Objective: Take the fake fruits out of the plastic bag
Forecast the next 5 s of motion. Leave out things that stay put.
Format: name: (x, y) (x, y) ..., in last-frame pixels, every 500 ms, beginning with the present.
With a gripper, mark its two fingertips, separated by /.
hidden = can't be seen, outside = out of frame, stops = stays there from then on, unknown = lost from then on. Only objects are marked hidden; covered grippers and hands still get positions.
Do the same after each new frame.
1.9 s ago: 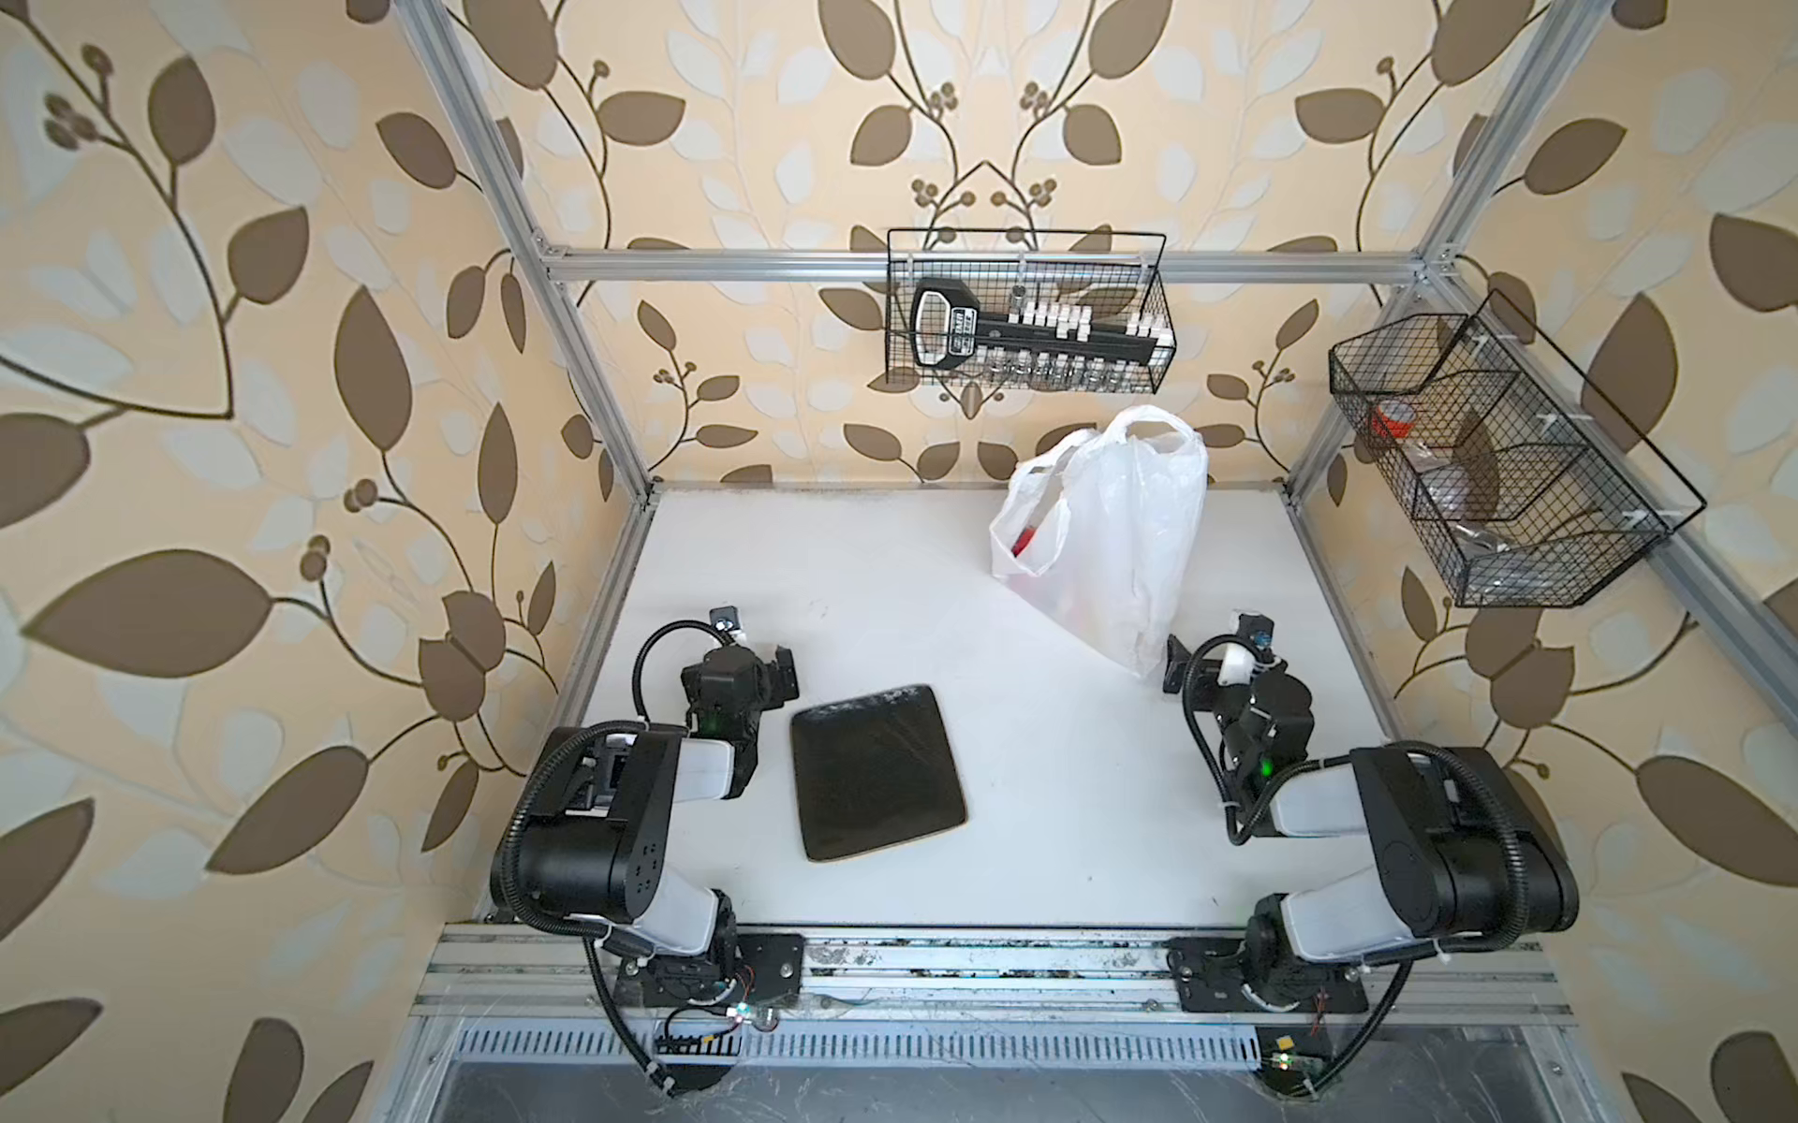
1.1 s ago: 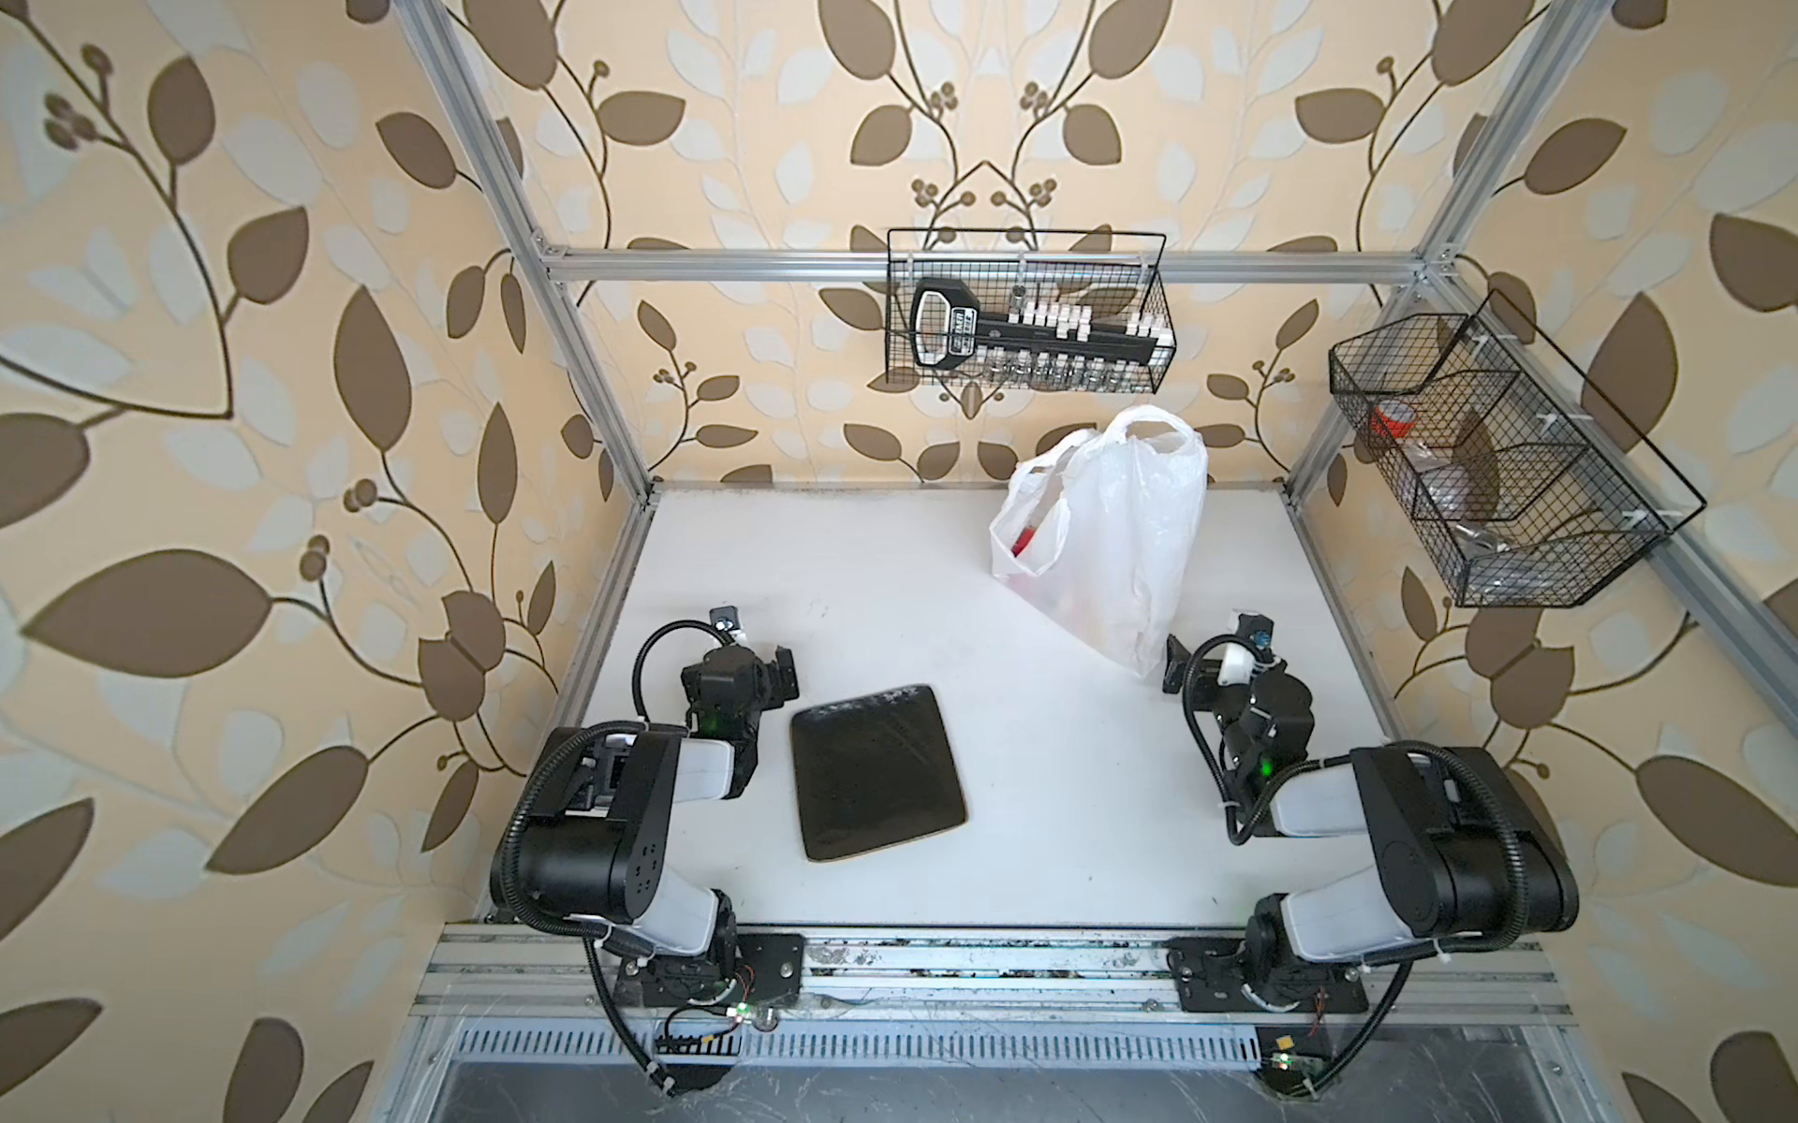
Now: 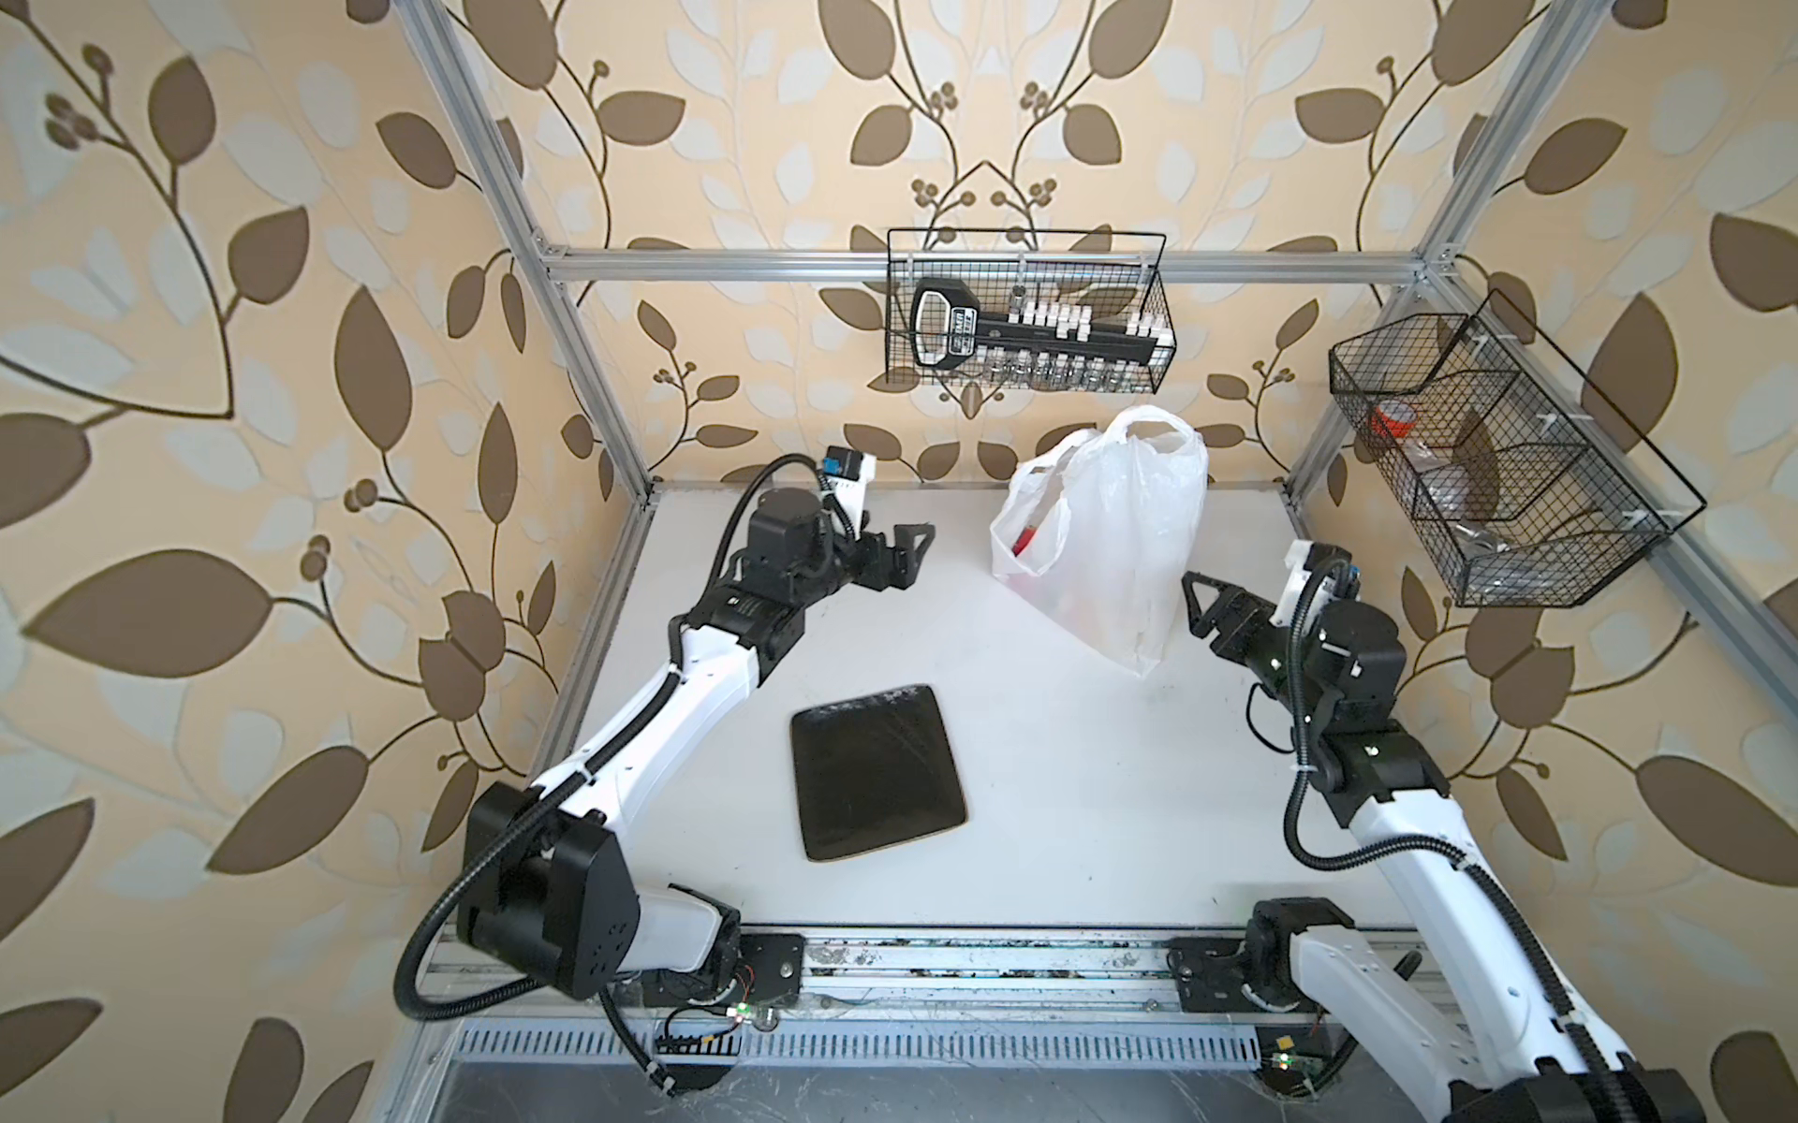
white plastic bag: (1104, 539) (1104, 539) (1104, 539) (1097, 555) (1084, 565) (1081, 570) (1076, 573) (1076, 570) (1057, 536) (1062, 540) (1085, 590)
red fake strawberry: (1023, 542) (1023, 542) (1023, 542) (1021, 562) (1025, 585) (1023, 596) (1025, 603) (1023, 598) hidden hidden hidden
left gripper: (896, 528)/(935, 528) (1008, 474)/(1039, 480) (1031, 455)/(1042, 458) (1026, 494)/(1037, 497) (1012, 514)/(1023, 517) (1034, 521)/(1045, 527) (1044, 551)/(1052, 559) (997, 536)/(1003, 547) (956, 431)/(964, 441) (944, 464)/(953, 473) (967, 536)/(975, 542)
right gripper: (1186, 576)/(1231, 587) (1174, 559)/(1219, 570) (1174, 517)/(1219, 528) (1109, 420)/(1152, 419) (1085, 436)/(1116, 431) (1091, 486)/(1105, 481) (1121, 539)/(1133, 533) (1158, 591)/(1169, 581) (1144, 455)/(1156, 441) (1174, 489)/(1185, 473) (1213, 573)/(1226, 563)

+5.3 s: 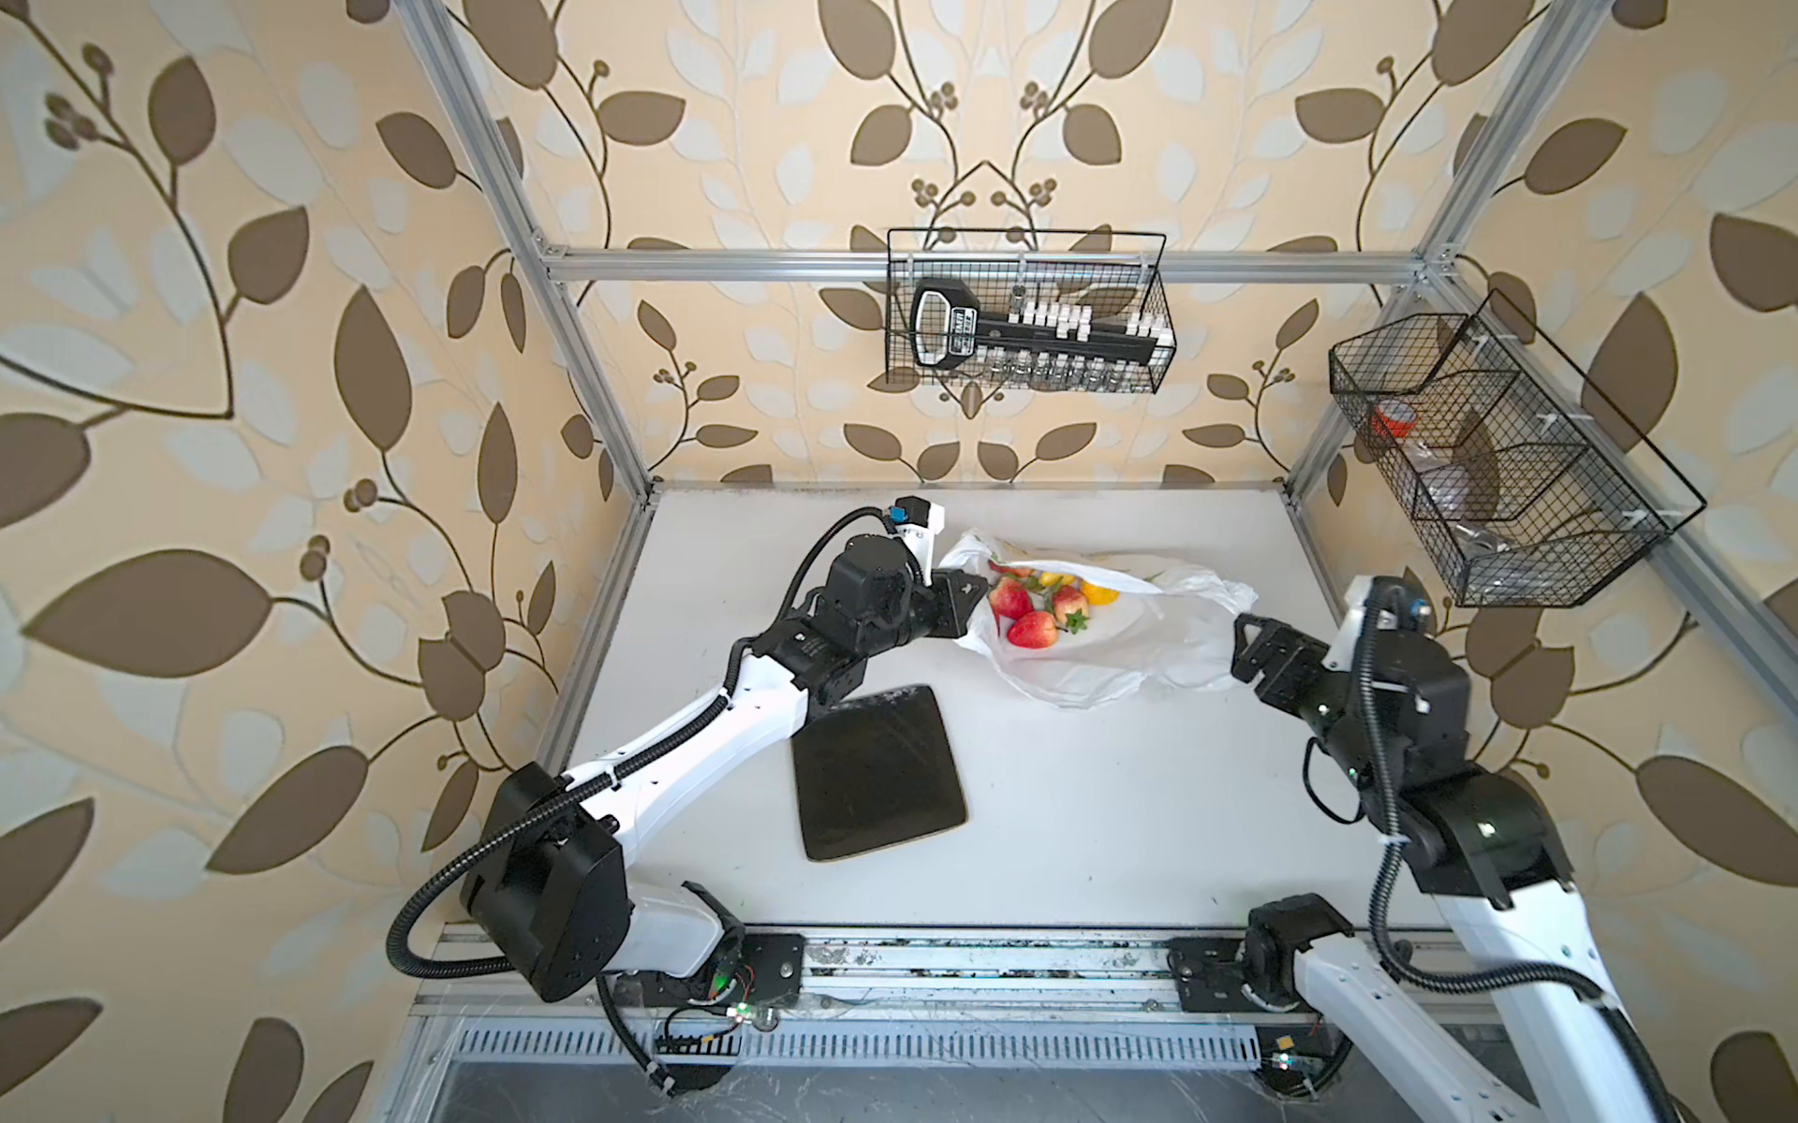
white plastic bag: (1098, 620) (1098, 634) (1094, 632) (1088, 627) (1076, 633) (1061, 648) (1050, 649) (1045, 642) (1045, 637) (1048, 628) (1042, 609)
red fake strawberry: (1034, 629) (1034, 629) (1028, 634) (1021, 641) (1014, 644) (1006, 649) (1006, 649) (1008, 650) (1019, 658) (1028, 664) (1033, 674)
yellow fake lemon with leaves: (1093, 592) (1091, 596) hidden hidden hidden hidden hidden hidden hidden (1034, 577) (1037, 572)
deep red fake fruit: (1011, 598) (1011, 598) (1003, 607) (995, 617) (995, 620) (984, 634) (975, 636) (970, 636) (971, 630) (973, 625) (976, 614)
left gripper: (980, 578)/(989, 584) (983, 583)/(992, 589) (975, 592)/(984, 598) (965, 603)/(973, 609) (956, 618)/(964, 624) (948, 657)/(957, 662) (948, 684)/(956, 689) (948, 684)/(956, 690) (940, 679)/(949, 687) (935, 670)/(944, 679) (938, 645)/(947, 653)
right gripper: (1236, 623)/(1250, 618) (1178, 571)/(1218, 566) (1079, 597)/(1114, 577) (1011, 646)/(1038, 614) (997, 660)/(1022, 623) (997, 657)/(1013, 619) (995, 654)/(1004, 618) (994, 653)/(1005, 622) (1007, 661)/(1018, 630) (1018, 667)/(1025, 634) (1026, 683)/(1019, 648)

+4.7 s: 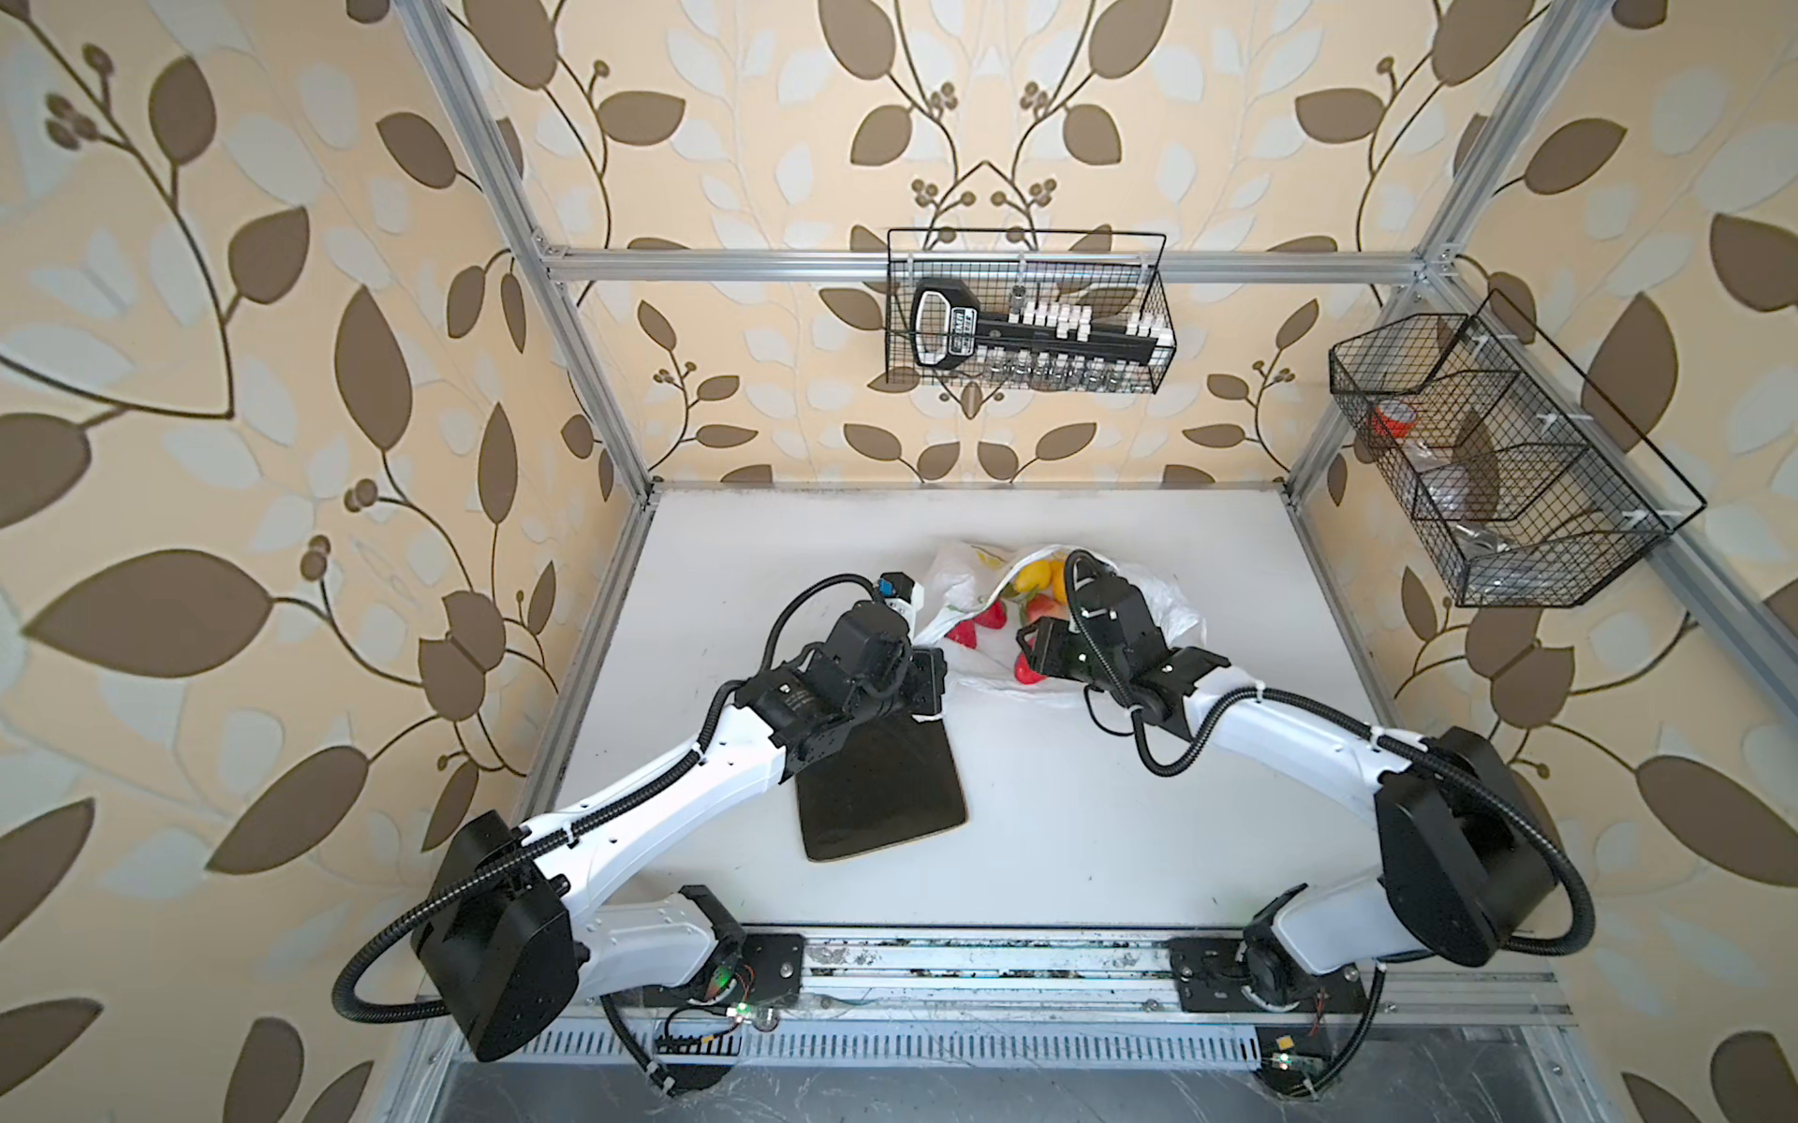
red fake strawberry: (1031, 665) (1034, 682) (980, 754) (939, 783) stops
left gripper: (935, 663)/(944, 671) (941, 629)/(950, 637) (933, 619)/(942, 627) (930, 615)/(938, 623) (930, 613)/(938, 622) (931, 611)/(940, 619) (931, 610)/(940, 618) (928, 611)/(937, 620) (927, 627)/(935, 635) (933, 640)/(941, 649) (942, 649)/(950, 657)
right gripper: (1023, 668)/(1025, 634) (1028, 696)/(1014, 660) (982, 768)/(966, 732) (943, 799)/(927, 764) (933, 803)/(911, 763) (950, 780)/(946, 735) (973, 729)/(992, 684) (981, 686)/(994, 638) (1002, 656)/(1013, 612) (1006, 631)/(1022, 592) (997, 605)/(1020, 570)

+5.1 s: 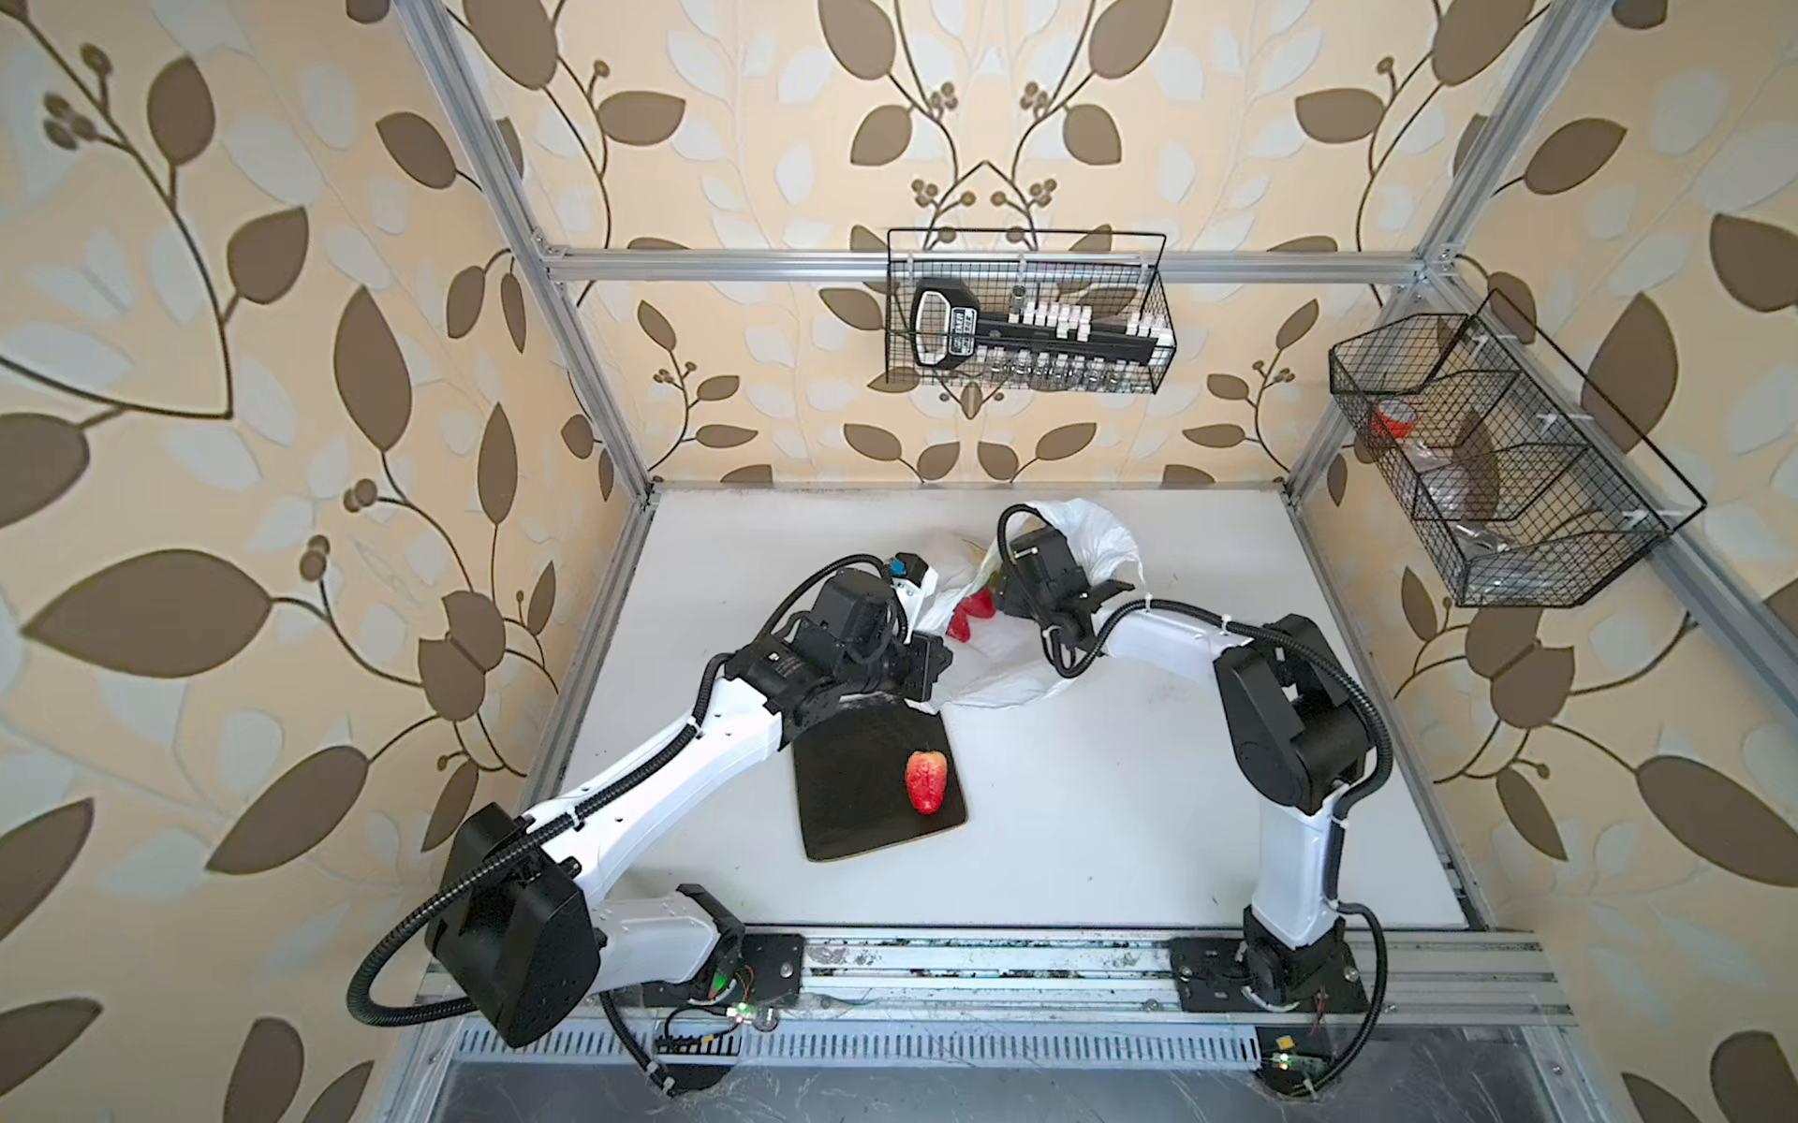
white plastic bag: (1025, 601) (1014, 592) (1014, 592) (1029, 602) (1035, 606) (1037, 606) (1037, 604) (1037, 604) (1038, 603) (1047, 599) (1062, 604)
fake strawberry with green top: hidden hidden hidden hidden hidden (1050, 640) (1053, 640) hidden (1058, 621) (983, 694) (888, 806)
yellow fake lemon with leaves: hidden hidden (1011, 581) (1013, 594) (1011, 619) stops
left gripper: (944, 651)/(952, 660) (944, 649)/(952, 657) (938, 643)/(947, 651) (935, 635)/(944, 643) (937, 632)/(945, 640) (939, 633)/(948, 641) (941, 634)/(949, 643) (939, 632)/(947, 641) (936, 624)/(945, 632) (941, 608)/(950, 617) (940, 601)/(949, 609)
right gripper: (994, 598)/(1020, 564) (992, 595)/(1014, 564) (1003, 604)/(1023, 573) (1026, 632)/(1041, 594) (1040, 652)/(1047, 613) (1043, 647)/(1048, 608) (1038, 651)/(1043, 612) (1046, 649)/(1052, 614) (1055, 646)/(1054, 613) (977, 718)/(1003, 689) (896, 826)/(890, 790)

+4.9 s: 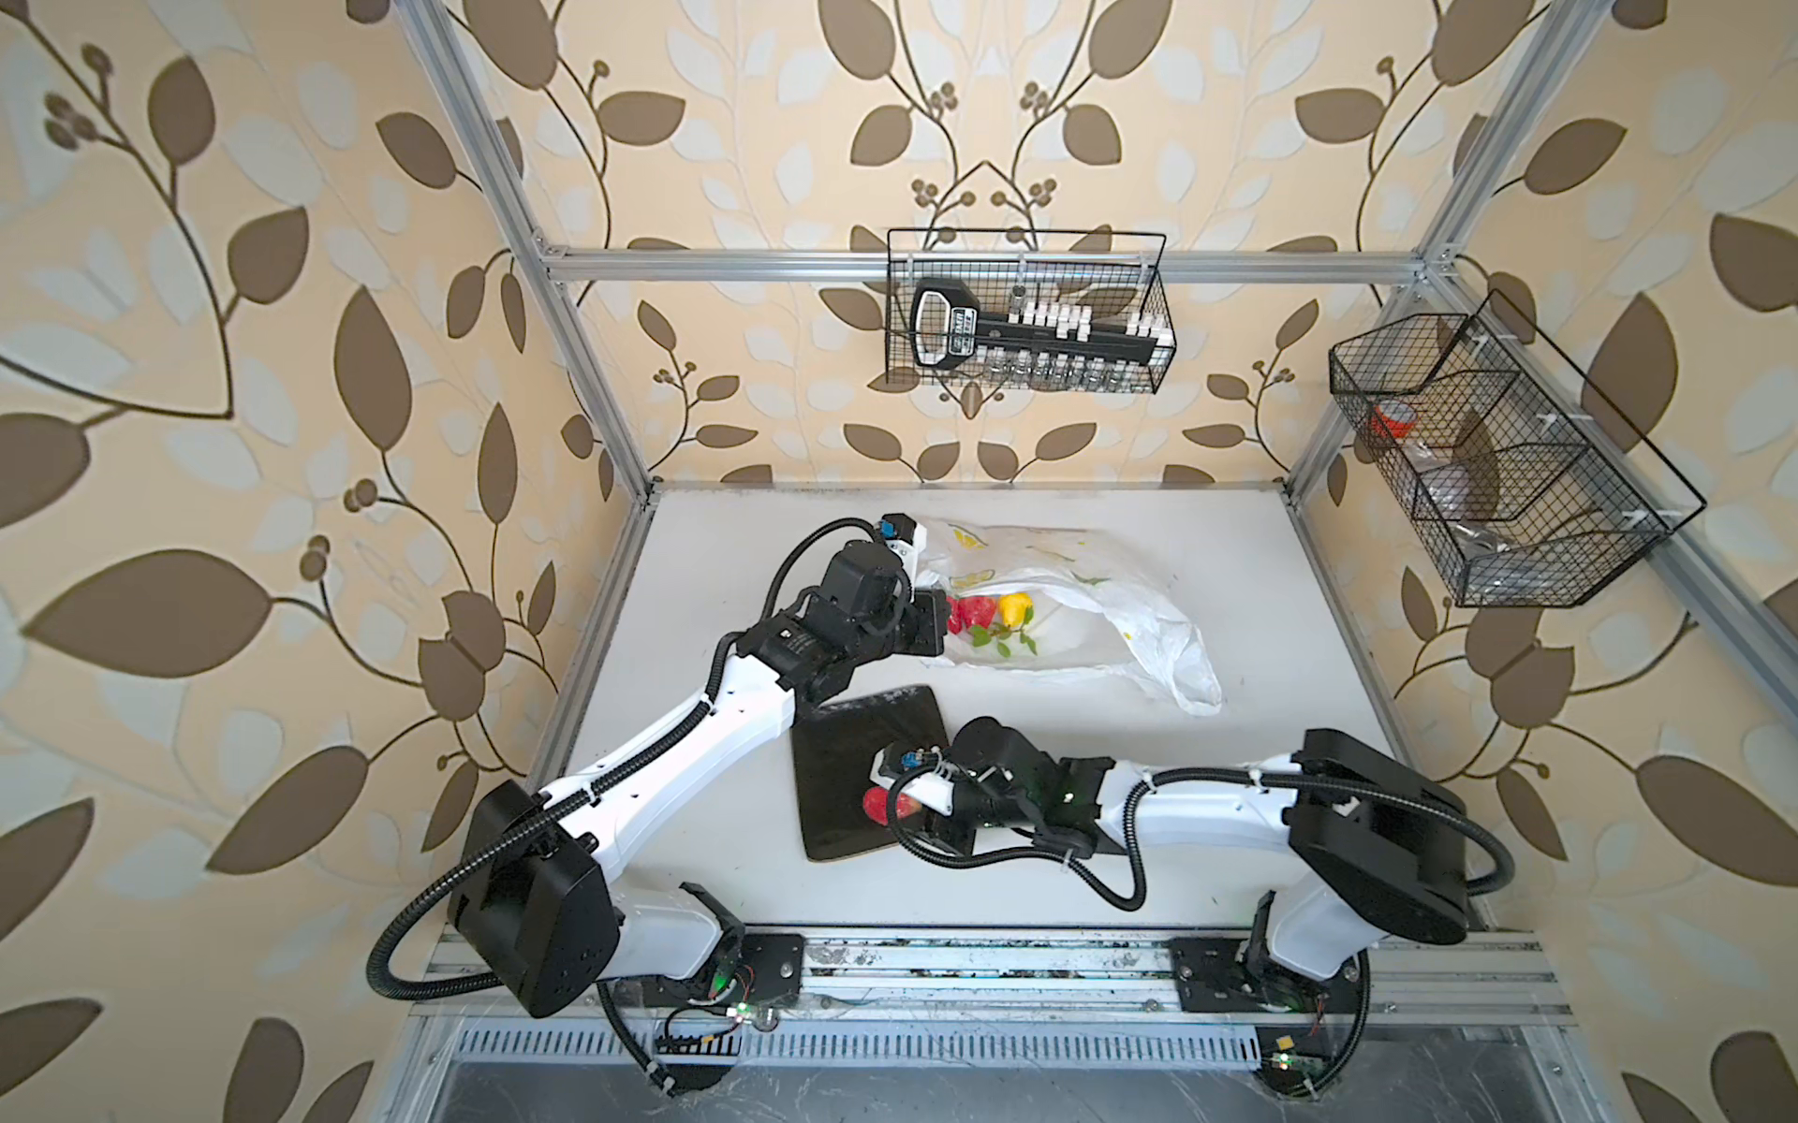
white plastic bag: (1062, 604) (1065, 606) (1059, 612) (1056, 612) (1049, 610) (1045, 609) (1035, 612) (1034, 608) (1024, 603) stops
right gripper: (899, 825)/(893, 789) (879, 831)/(871, 795) (888, 839)/(871, 789) (941, 814)/(964, 772) (1001, 710)/(1018, 665) (992, 673)/(1006, 629) (997, 666)/(1011, 624) (1011, 639)/(1034, 602) (998, 613)/(1021, 584) stops

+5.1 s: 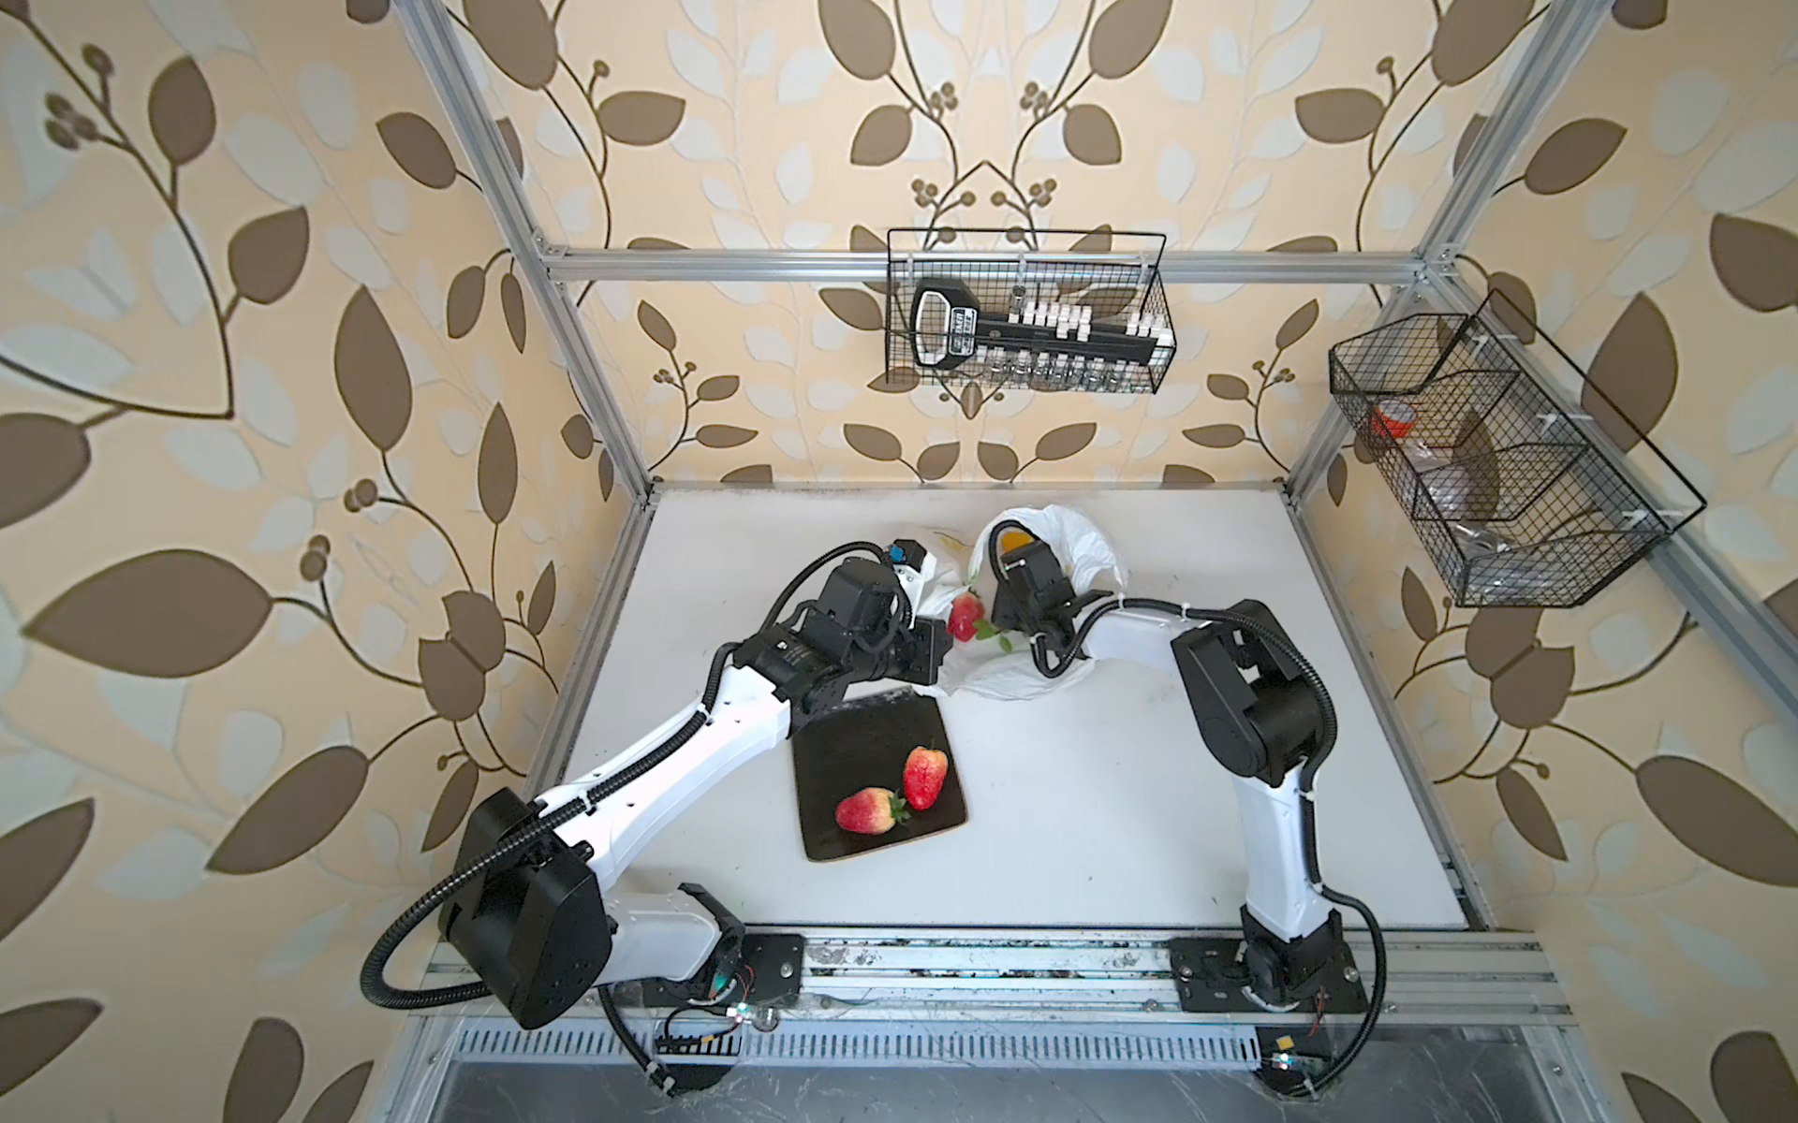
yellow fake lemon with leaves: (1011, 615) (1025, 604) (1028, 618) (1005, 668) (882, 765) (837, 725) stops
left gripper: (944, 634)/(952, 643) (944, 612)/(952, 620) (955, 590)/(964, 598) (947, 566)/(956, 574) stops
right gripper: (997, 612)/(1020, 584) (1014, 604)/(1034, 576) (1011, 623)/(1042, 601) (988, 678)/(1021, 648) (876, 782)/(889, 740) (834, 744)/(840, 702) (833, 745)/(839, 702) (858, 750)/(864, 699) (948, 729)/(970, 692) (994, 681)/(1011, 639) (992, 657)/(1008, 615)

